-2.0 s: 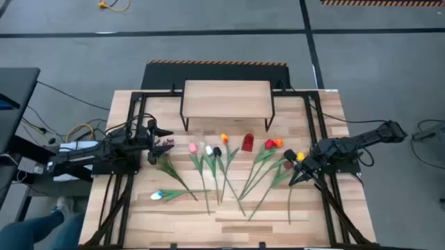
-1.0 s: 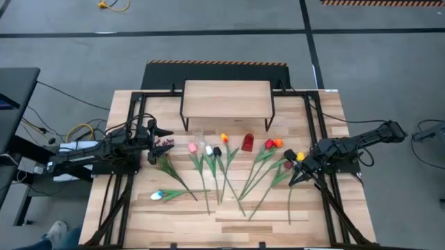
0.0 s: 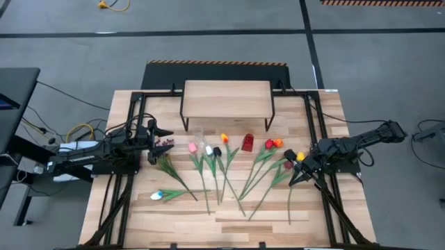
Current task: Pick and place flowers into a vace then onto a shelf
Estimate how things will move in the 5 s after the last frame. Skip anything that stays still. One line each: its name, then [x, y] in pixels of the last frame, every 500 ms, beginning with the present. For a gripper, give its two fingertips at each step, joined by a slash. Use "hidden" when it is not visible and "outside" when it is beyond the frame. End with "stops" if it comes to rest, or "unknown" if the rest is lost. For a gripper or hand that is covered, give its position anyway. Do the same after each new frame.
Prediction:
robot's right gripper: [289, 185]/[289, 185] [289, 185]/[289, 185] [289, 185]/[289, 185] [288, 184]/[288, 184] [284, 179]/[284, 179] [290, 174]/[290, 174] [286, 165]/[286, 165] [268, 173]/[268, 173] [261, 162]/[261, 162] [254, 174]/[254, 173] [232, 182]/[232, 175]

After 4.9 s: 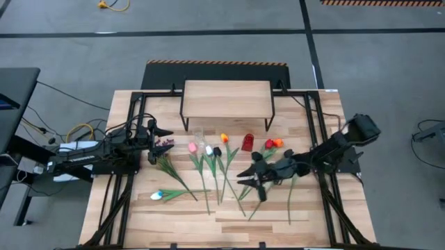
robot's left gripper: [174, 134]/[174, 145] [174, 134]/[174, 145] [174, 133]/[174, 145] [174, 133]/[174, 145] [174, 133]/[174, 145] [174, 133]/[174, 145] [174, 133]/[174, 145] [172, 155]/[166, 167] [174, 154]/[168, 167] stops
robot's right gripper: [236, 182]/[236, 176] [228, 185]/[229, 176] [229, 180]/[231, 173] [227, 185]/[228, 178] [230, 185]/[231, 178] [230, 187]/[231, 180] [230, 188]/[232, 181] [230, 188]/[232, 181] [230, 188]/[232, 181] [231, 189]/[233, 182] [232, 194]/[233, 187]

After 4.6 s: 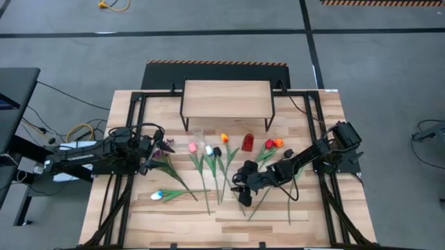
robot's right gripper: [231, 189]/[233, 182] [232, 193]/[233, 187] [231, 190]/[232, 184] [230, 185]/[232, 179] [230, 187]/[232, 181] [229, 185]/[231, 179] [223, 194]/[226, 188] [224, 193]/[226, 188] [227, 192]/[228, 187] [228, 191]/[230, 185] [231, 182]/[234, 178]

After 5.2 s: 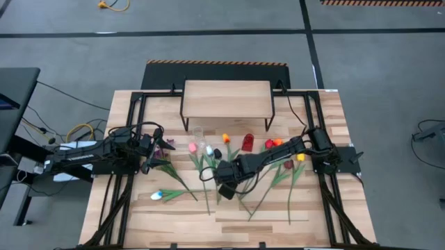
black tulip: [227, 178] [227, 178] [227, 178] [228, 180] [229, 183] [218, 169] [193, 129] [189, 116] stops
white tulip: [213, 171] [213, 171] [209, 174] [202, 180] stops
robot's right gripper: [229, 183]/[232, 178] [229, 185]/[232, 180] [232, 184]/[234, 180] [233, 184]/[233, 184] [232, 185]/[232, 185] [209, 164]/[209, 163] [188, 126]/[188, 125] [184, 113]/[184, 113] [185, 114]/[185, 114] stops

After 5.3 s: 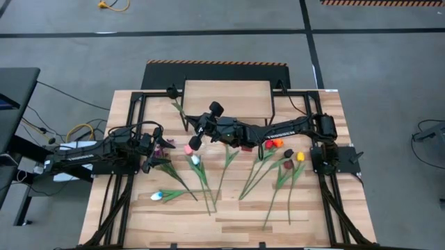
robot's left gripper: [175, 148]/[171, 161] [175, 148]/[171, 161] [175, 148]/[171, 161] [175, 148]/[171, 161] [175, 147]/[171, 160] [171, 153]/[164, 165] stops
robot's right gripper: [186, 117]/[186, 117] [186, 117]/[186, 117] [185, 119]/[187, 116] [185, 121]/[188, 117] [184, 142]/[185, 137] [197, 175]/[197, 170] [232, 182]/[233, 178] [234, 187]/[235, 183] [200, 172]/[201, 168] [197, 172]/[199, 168] [200, 176]/[202, 172]

